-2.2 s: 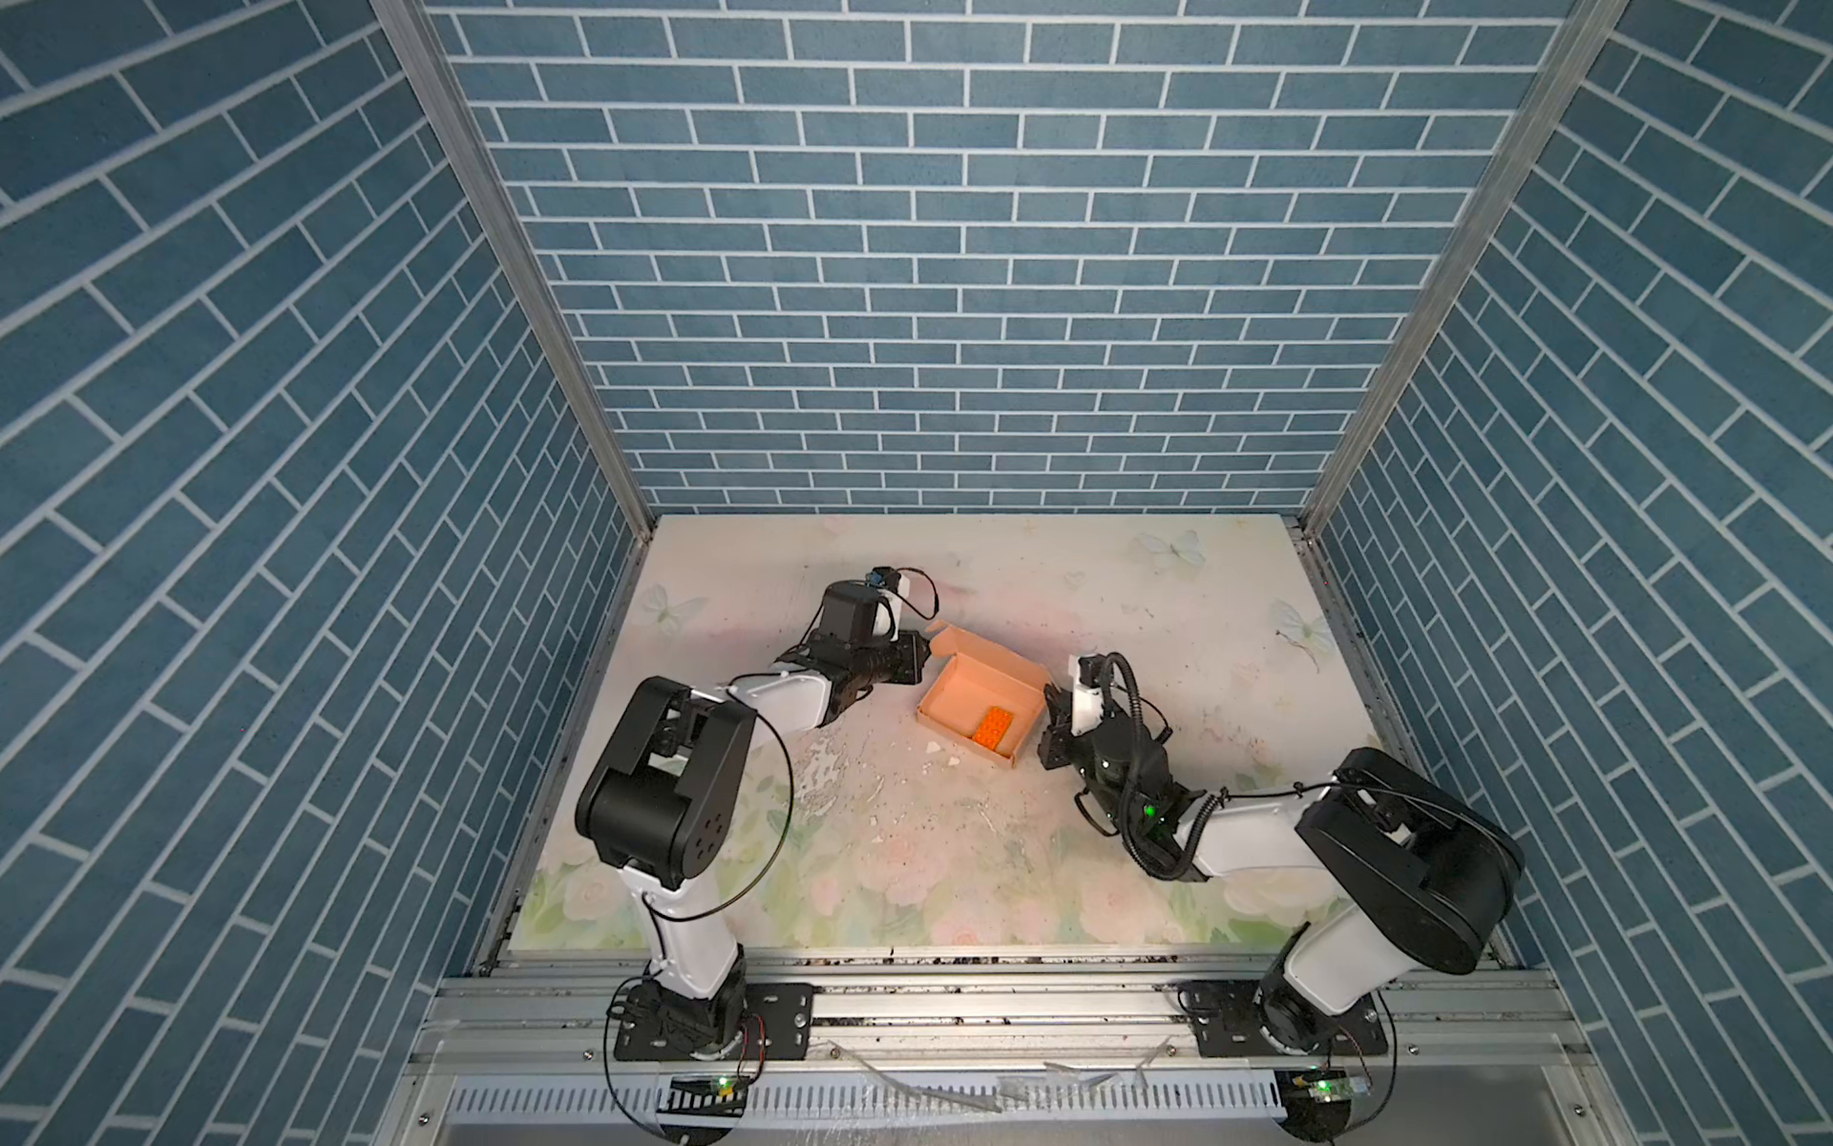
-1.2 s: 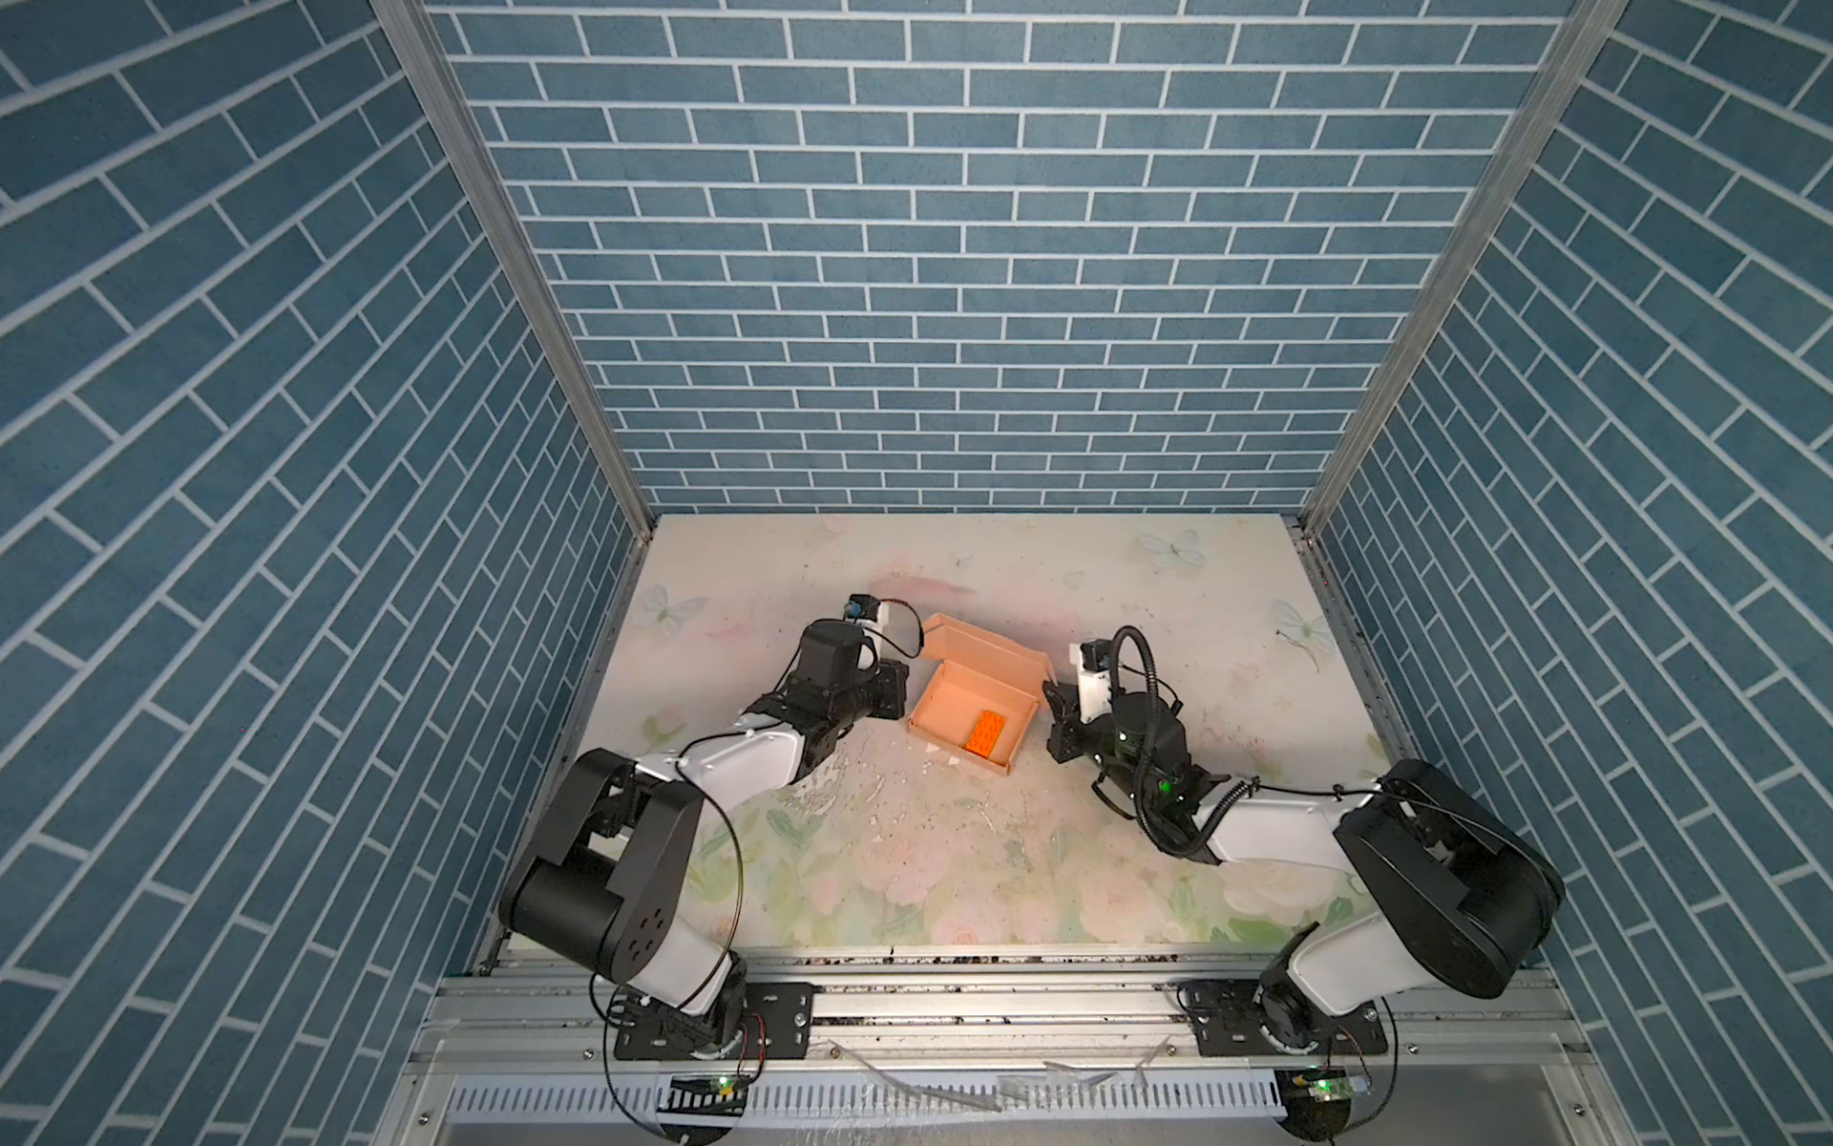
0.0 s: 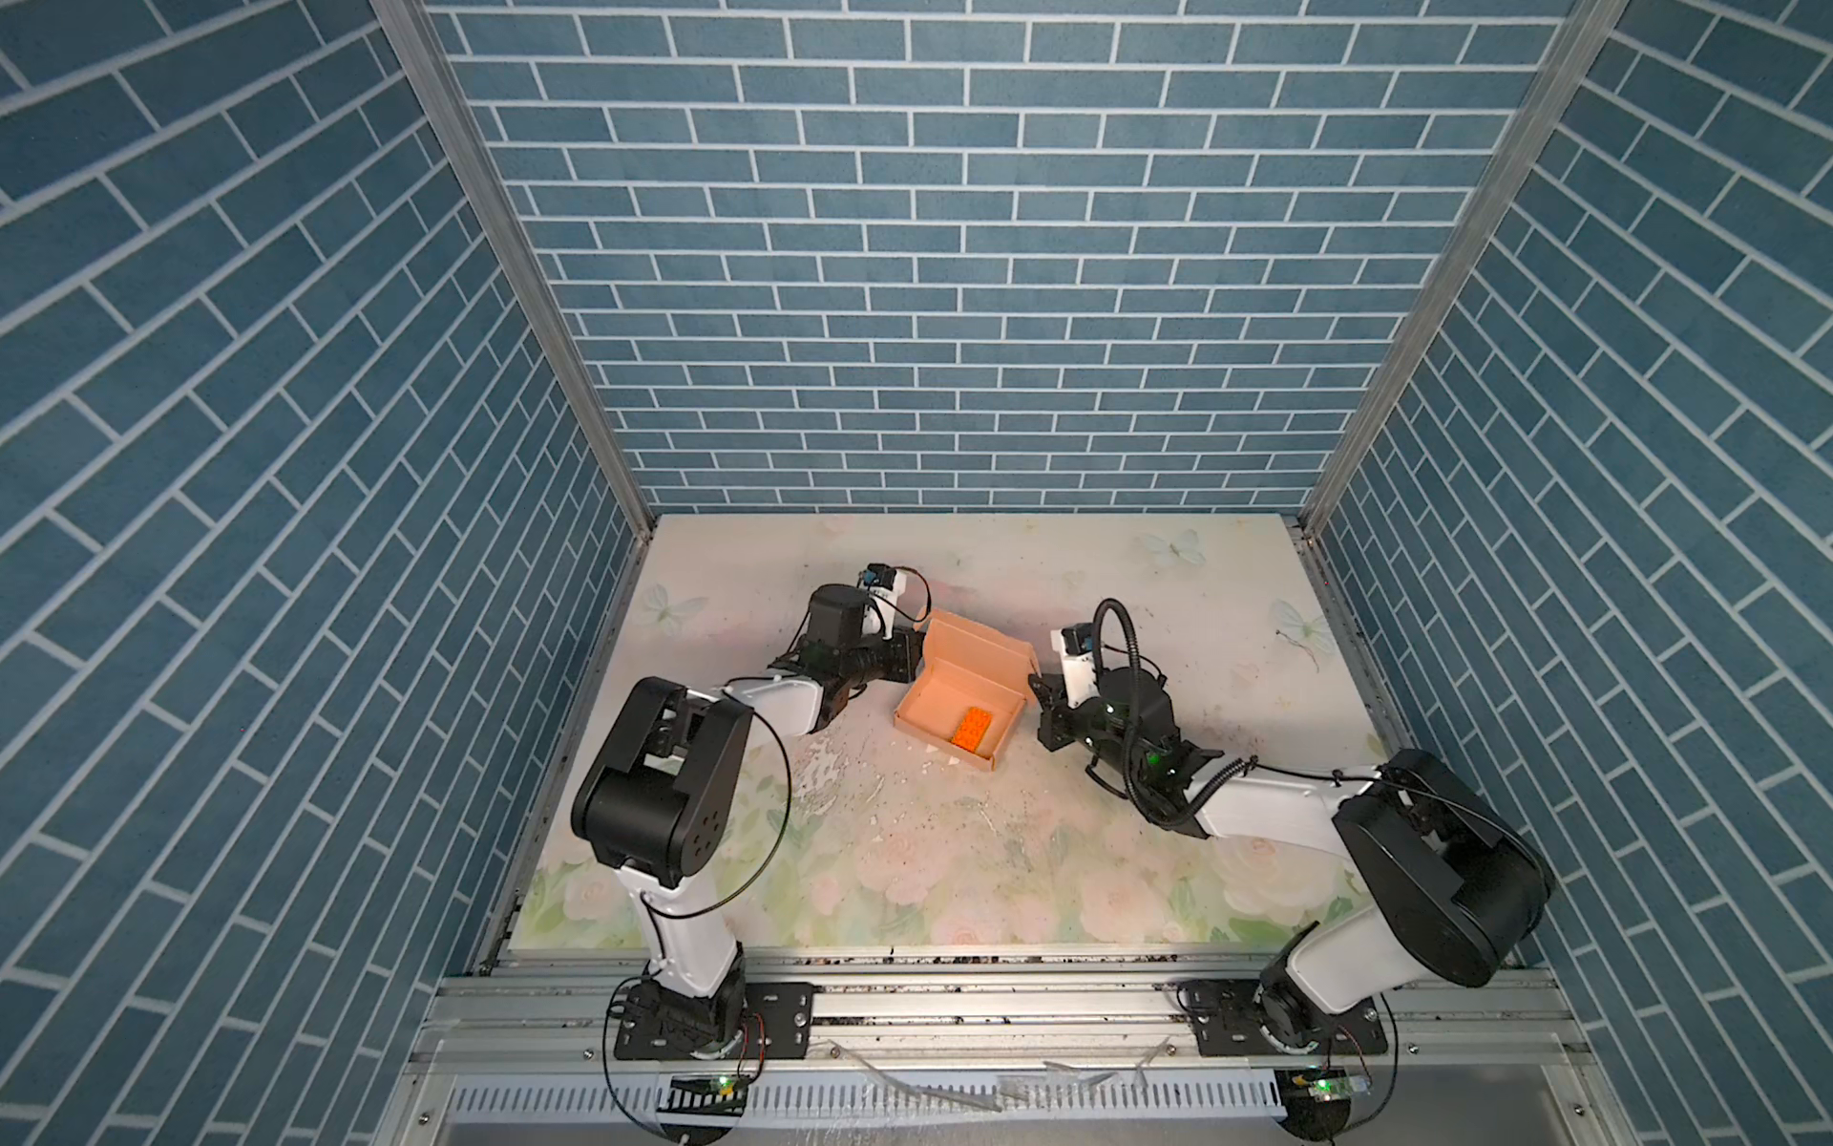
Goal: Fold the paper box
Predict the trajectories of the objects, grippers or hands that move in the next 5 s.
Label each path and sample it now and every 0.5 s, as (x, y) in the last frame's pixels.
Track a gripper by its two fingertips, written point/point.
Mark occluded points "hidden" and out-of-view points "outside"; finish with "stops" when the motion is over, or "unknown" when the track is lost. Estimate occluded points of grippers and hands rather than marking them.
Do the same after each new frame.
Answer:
robot's left gripper: (924, 639)/(932, 640) (926, 645)/(933, 647) (930, 657)/(936, 659) (909, 666)/(915, 667) (905, 702)/(911, 703) (929, 715)/(935, 716) (968, 719)/(973, 721) (967, 702)/(986, 707) (850, 632)/(890, 633) (870, 617)/(905, 624) (892, 608)/(908, 613)
robot's right gripper: (1029, 680)/(1030, 680) (1024, 667)/(1025, 667) (1021, 664)/(1022, 664) (1015, 664)/(1016, 664) (1014, 662)/(1015, 661) (1016, 640)/(1017, 640) (1021, 641)/(1022, 641) (1020, 643)/(1021, 643) stops

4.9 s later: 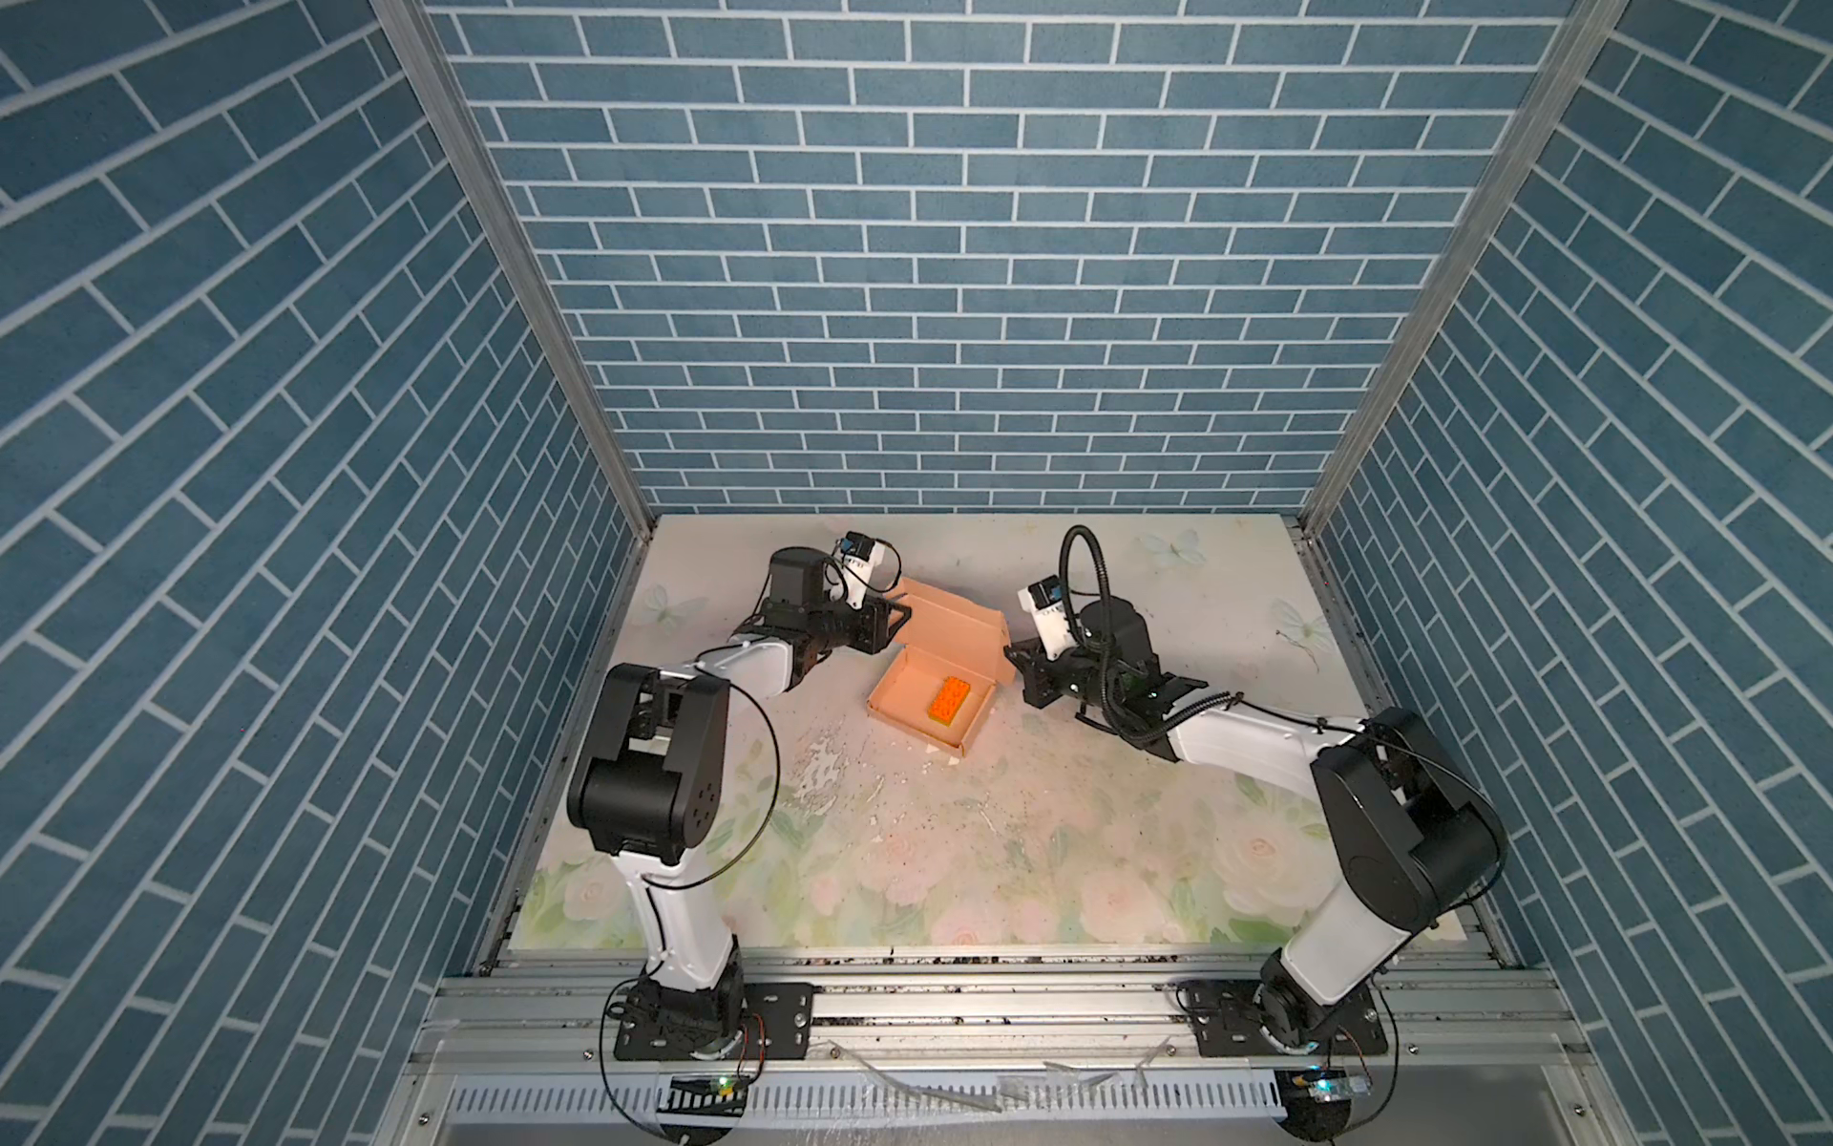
orange paper box: (942, 665) (942, 664) (942, 661) (948, 659) (967, 656) (979, 650) (983, 647) (988, 657) stops
robot's left gripper: (890, 606)/(909, 612) (891, 606)/(902, 610) (885, 614)/(892, 616) (902, 618)/(903, 618) (906, 624)/(906, 624) (912, 629)/(912, 629) (930, 624)/(931, 624) (939, 634)/(940, 634) stops
robot's right gripper: (1007, 649)/(1008, 649) (1006, 646)/(1007, 645) (1008, 643)/(1009, 643) (1012, 643)/(1013, 642) (1026, 610)/(1027, 609) (1031, 611)/(1031, 611) (1036, 614)/(1037, 614) (1043, 633)/(1044, 633) (1036, 634)/(1037, 634) stops

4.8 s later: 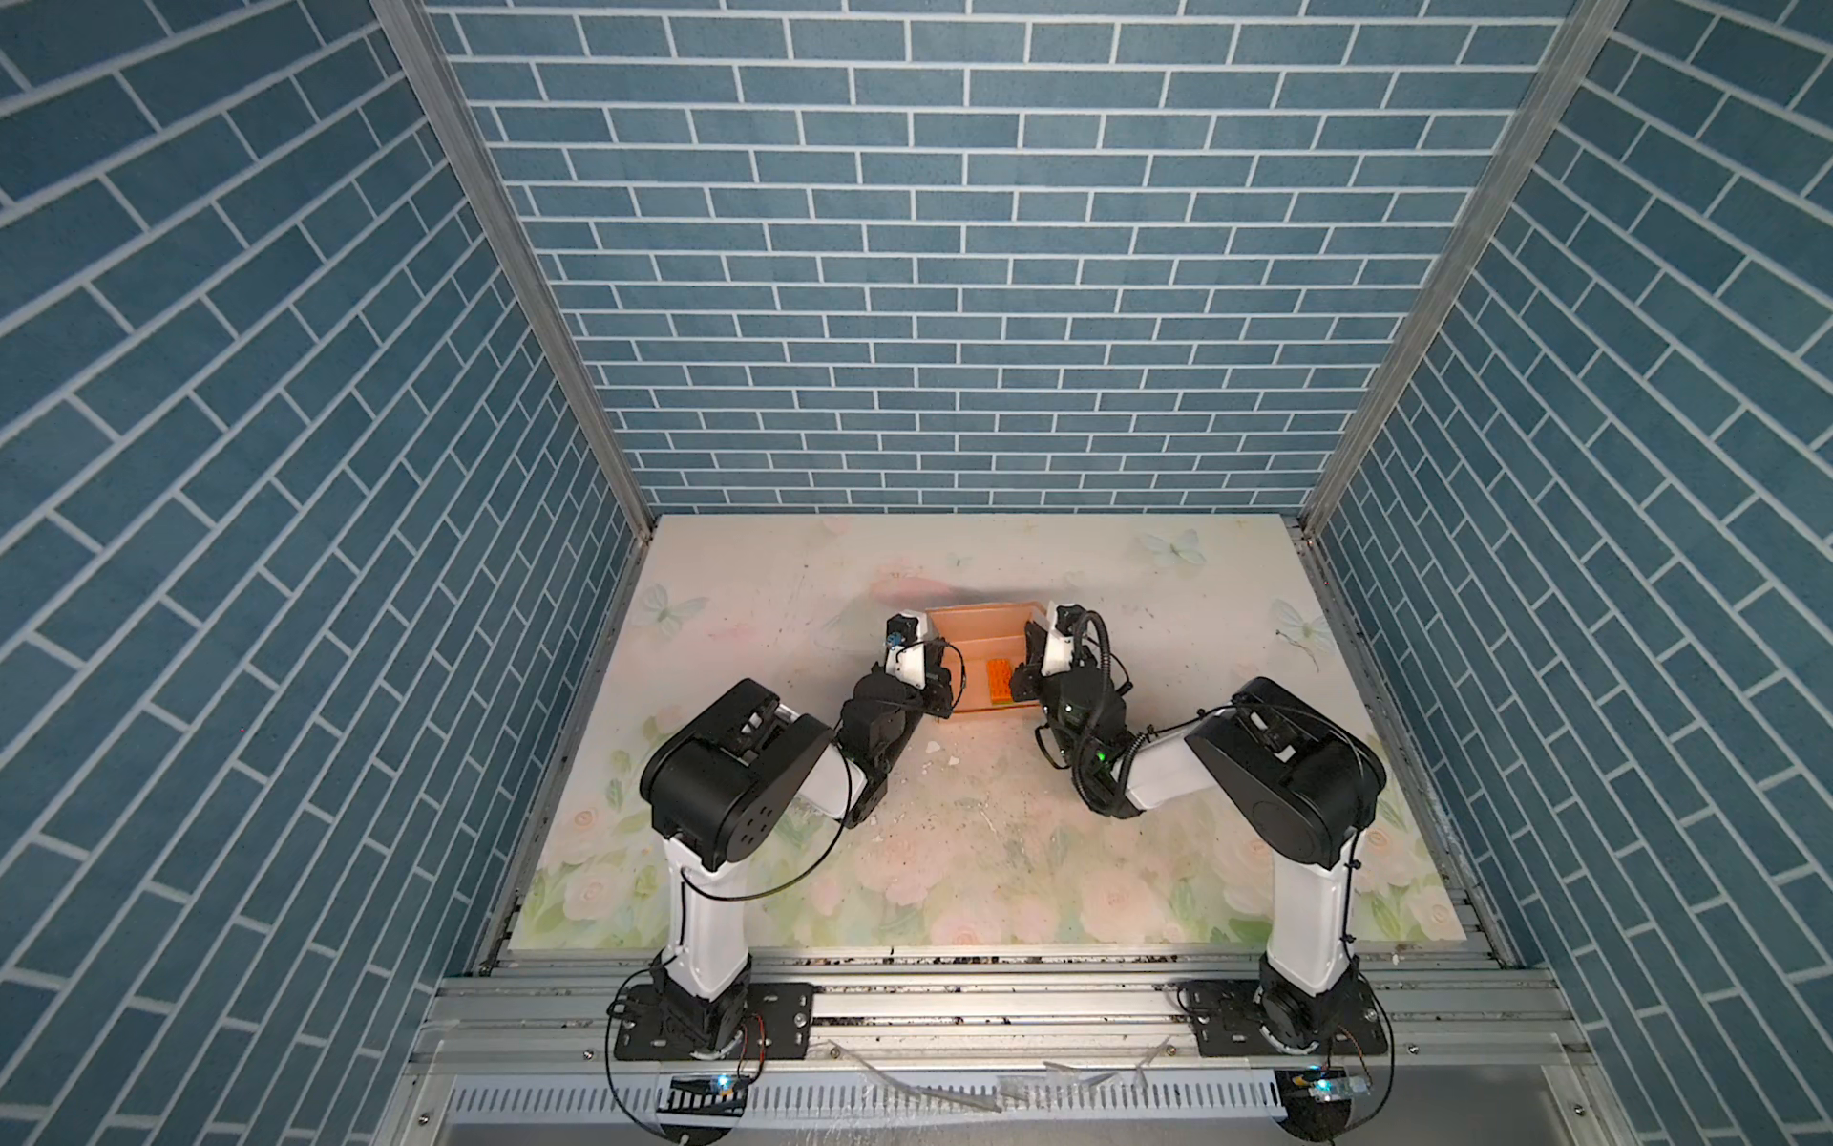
orange paper box: (988, 656) (991, 673) (983, 681) (970, 684) stops
robot's left gripper: (944, 642)/(945, 642) (949, 656)/(950, 656) (955, 679)/(960, 681) (935, 708)/(963, 721) (877, 673)/(911, 679) (827, 647)/(857, 643) (861, 606)/(890, 602) (893, 619)/(920, 619) (920, 647)/(946, 650) stops
robot's right gripper: (1026, 626)/(1027, 626) (1033, 642)/(1034, 642) (1034, 651)/(1035, 651) (1019, 663)/(1020, 663) (1018, 664)/(1019, 664) (1014, 665)/(1014, 665) (1010, 671)/(1010, 671) (1008, 683)/(1009, 683) (992, 711)/(1016, 701) (1002, 727)/(1027, 712) (1013, 683)/(1034, 677)

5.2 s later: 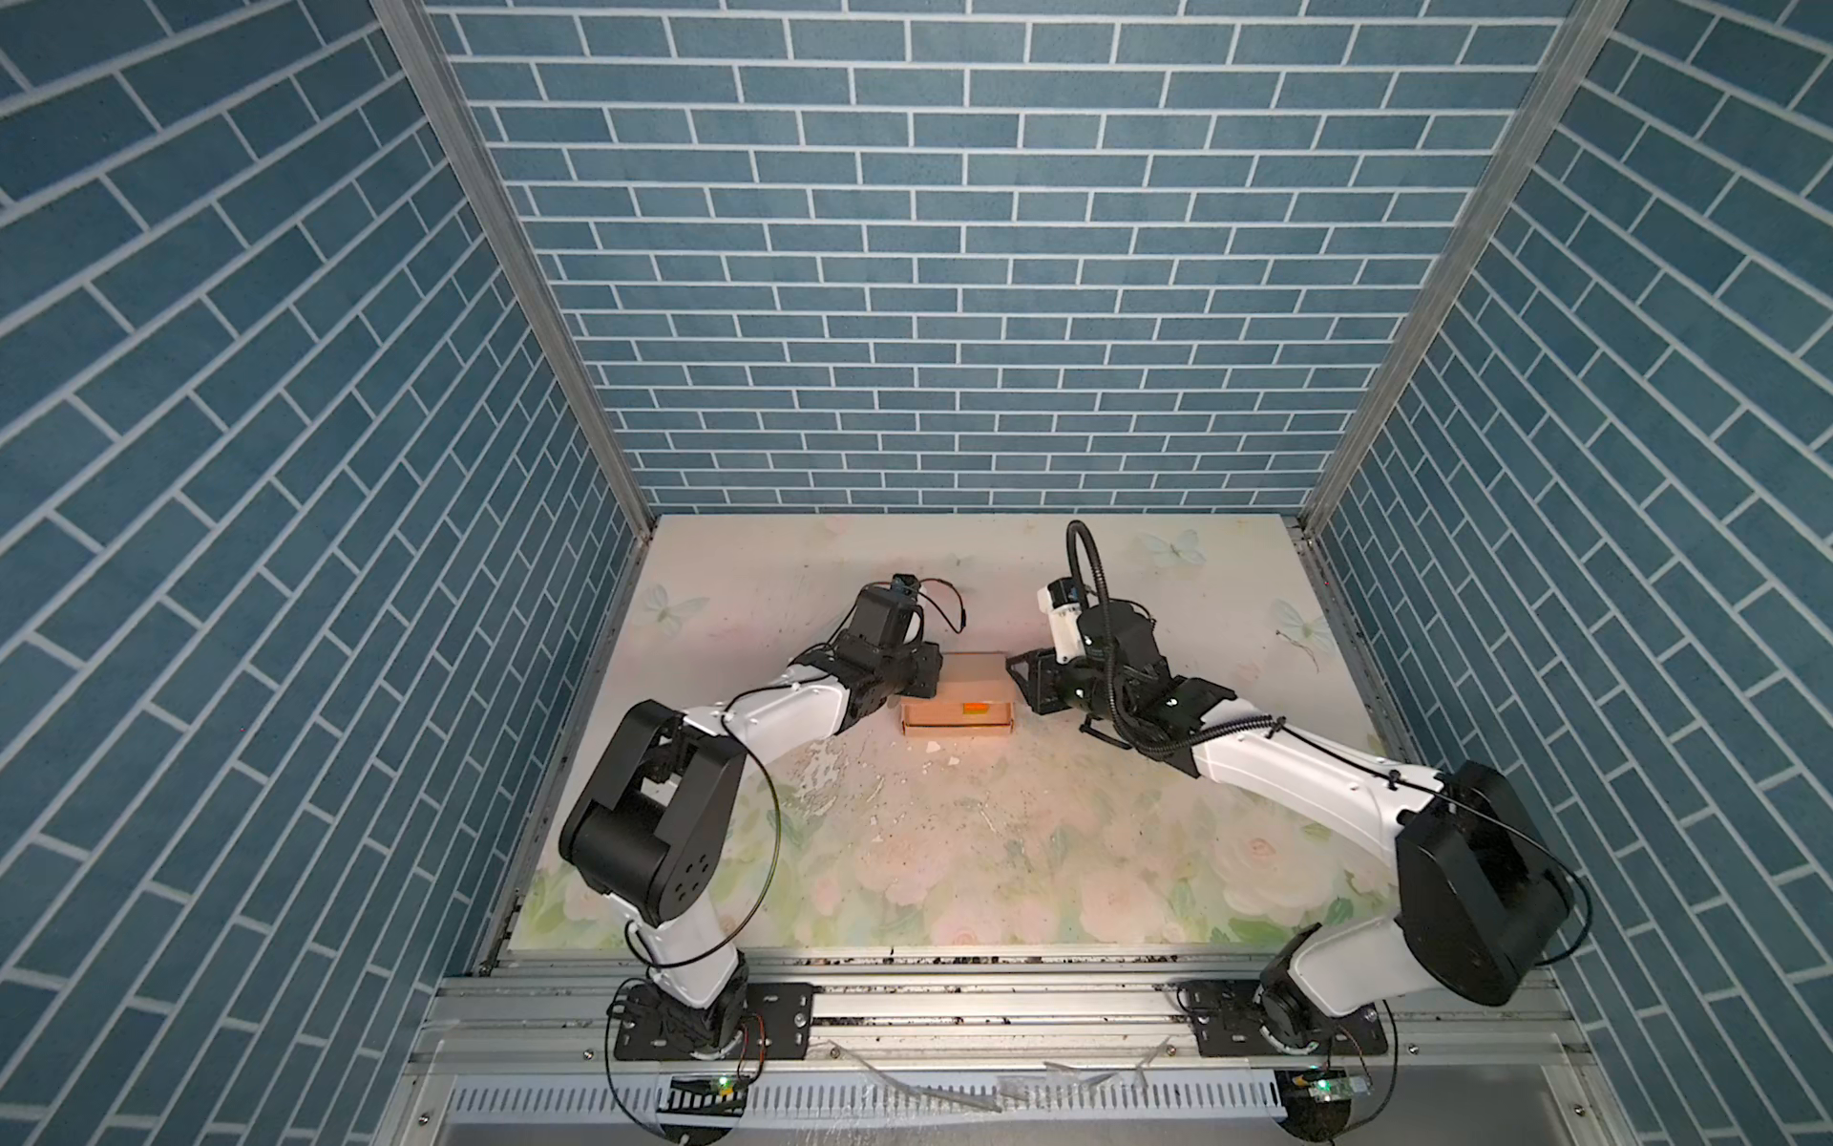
robot's left gripper: (915, 658)/(941, 661) (926, 668)/(952, 673) (927, 681)/(954, 685) (911, 683)/(940, 687) (911, 705)/(940, 709) (877, 727)/(921, 727) (895, 751)/(936, 748) (912, 742)/(942, 740) stops
robot's right gripper: (1008, 664)/(1028, 661) (1003, 695)/(1015, 694) (1006, 695)/(1016, 694) (1004, 691)/(1013, 691) (1005, 705)/(1012, 704) (1008, 700)/(1032, 700) (1005, 733)/(1028, 734) stops

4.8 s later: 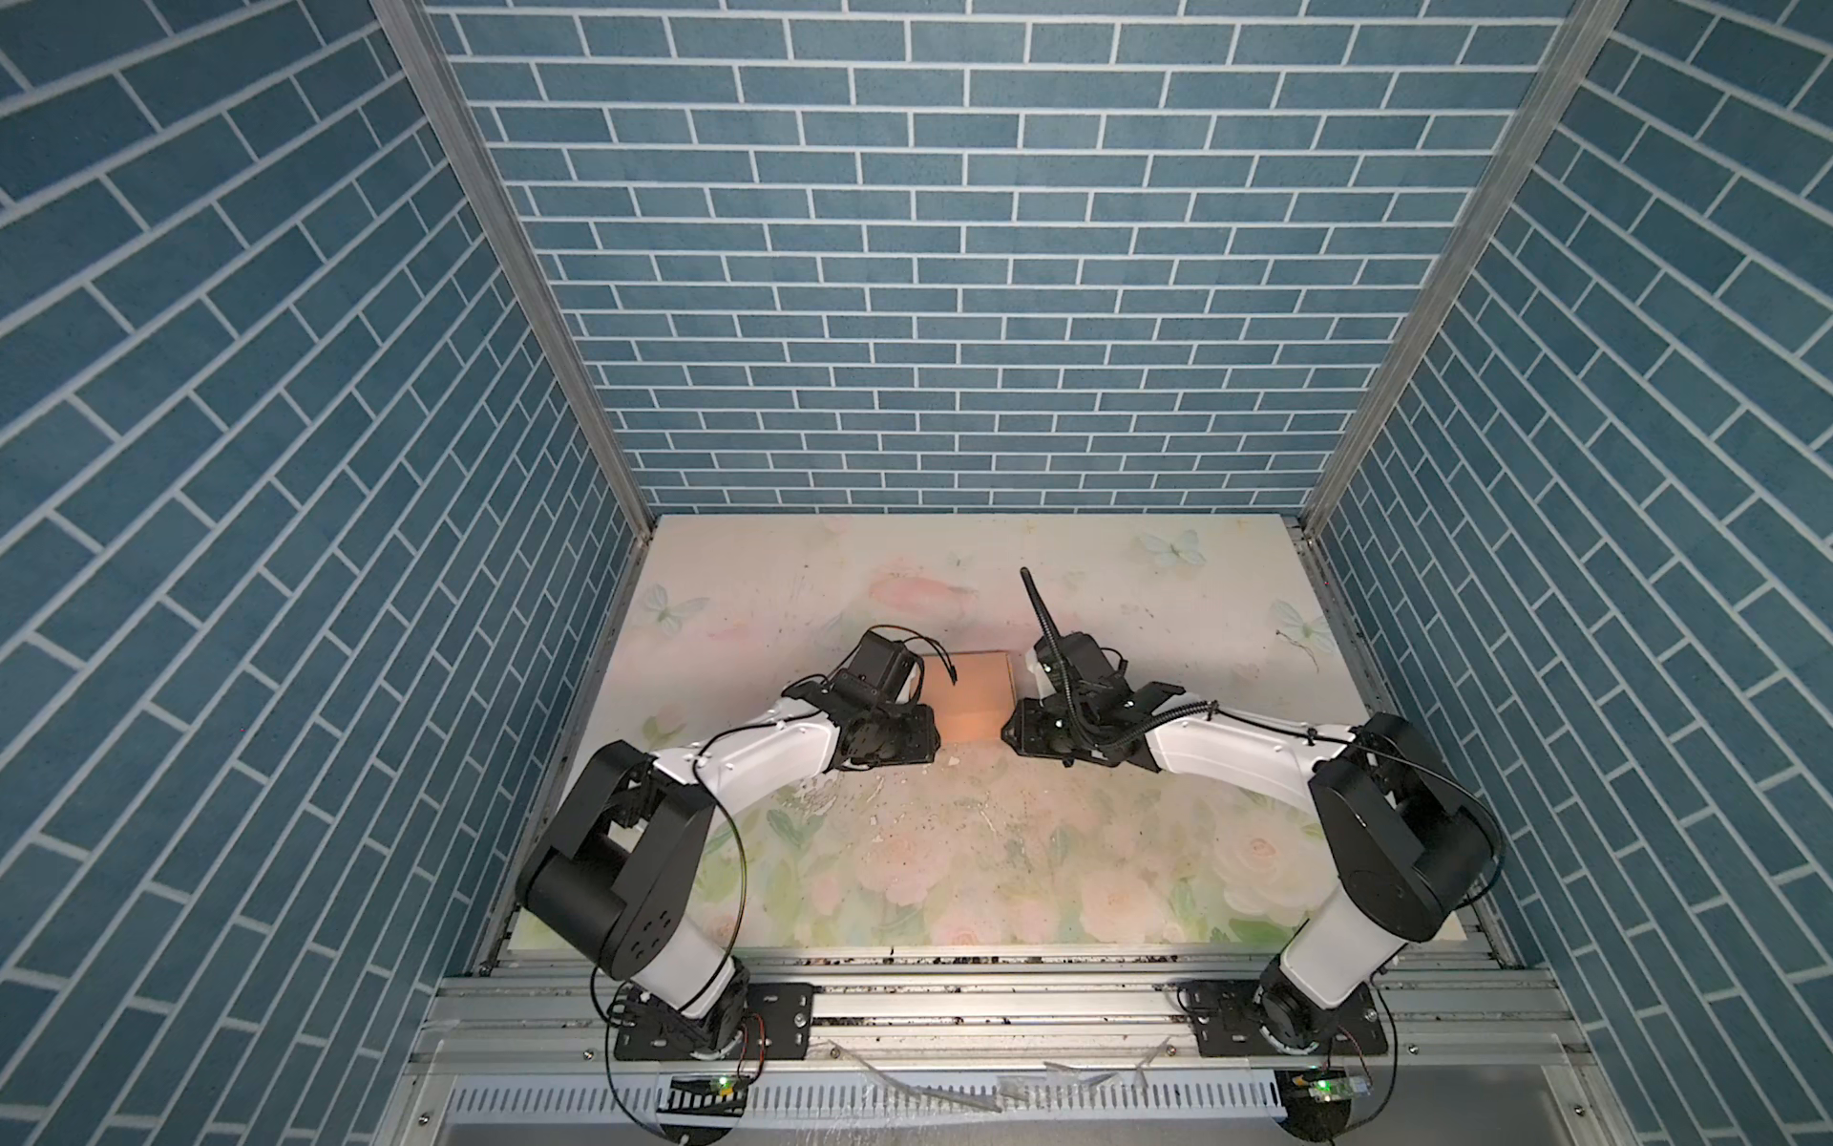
robot's left gripper: (910, 745)/(939, 743) (909, 752)/(938, 750) (908, 758)/(937, 757) (904, 756)/(933, 755) (900, 729)/(936, 729) (873, 655)/(913, 651) (891, 637)/(927, 632) (902, 661)/(935, 653) (910, 696)/(942, 688) (913, 725)/(947, 718) (878, 679)/(916, 674)
robot's right gripper: (1002, 735)/(1018, 736) (1003, 742)/(1020, 742) (1009, 735)/(1026, 736) (1016, 729)/(1033, 729) (1023, 719)/(1040, 720) (1036, 723)/(1054, 724) (1054, 731)/(1072, 731) (1061, 726)/(1080, 727) (1060, 733)/(1078, 734) (1061, 735)/(1080, 737) (1052, 711)/(1070, 713)

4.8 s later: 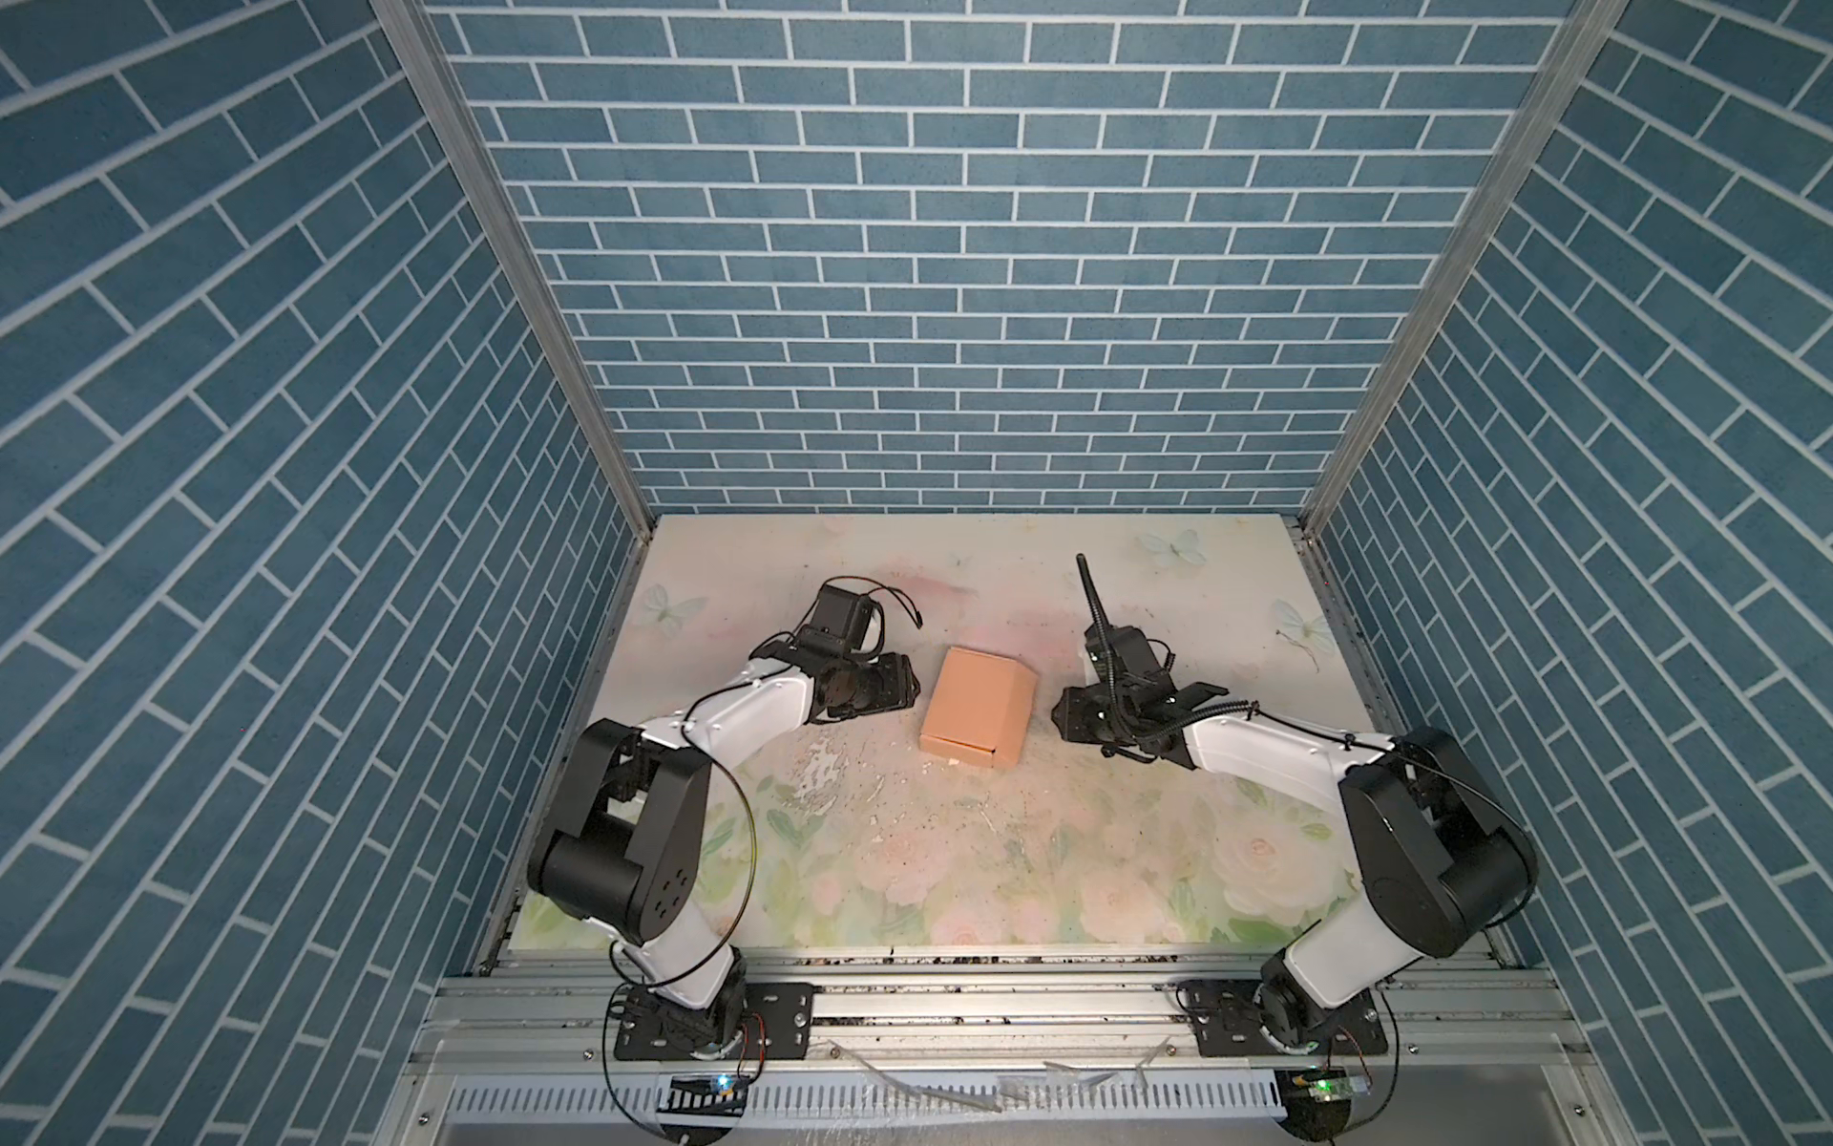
robot's left gripper: (882, 696)/(919, 689) (881, 693)/(918, 690) (915, 684)/(952, 684) (924, 692)/(960, 693) (908, 702)/(946, 703) (903, 747)/(943, 748) (918, 756)/(958, 757) (907, 752)/(955, 753) (845, 683)/(915, 678) (741, 633)/(824, 627) (652, 724)/(729, 697)
robot's right gripper: (1054, 715)/(1073, 717) (1049, 705)/(1068, 707) (1043, 701)/(1062, 703) (1037, 693)/(1056, 695) (1070, 704)/(1093, 708) (1056, 736)/(1078, 738) (1034, 742)/(1055, 746) (1033, 732)/(1058, 738) (1094, 697)/(1142, 707) (1210, 655)/(1270, 665) (1269, 702)/(1327, 722)

